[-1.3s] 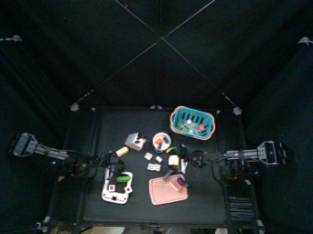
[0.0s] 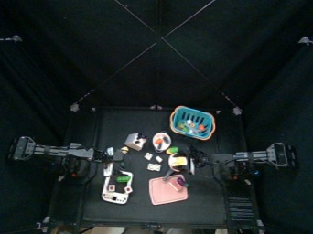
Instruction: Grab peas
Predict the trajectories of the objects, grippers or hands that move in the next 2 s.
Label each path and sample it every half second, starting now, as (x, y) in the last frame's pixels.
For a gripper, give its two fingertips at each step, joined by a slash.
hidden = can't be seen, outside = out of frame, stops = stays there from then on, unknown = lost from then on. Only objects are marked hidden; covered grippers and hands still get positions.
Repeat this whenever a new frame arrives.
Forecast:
robot's left gripper: (124, 163)/(122, 174) (121, 167)/(121, 179) (122, 172)/(122, 184) (123, 175)/(122, 186) (123, 176)/(122, 185)

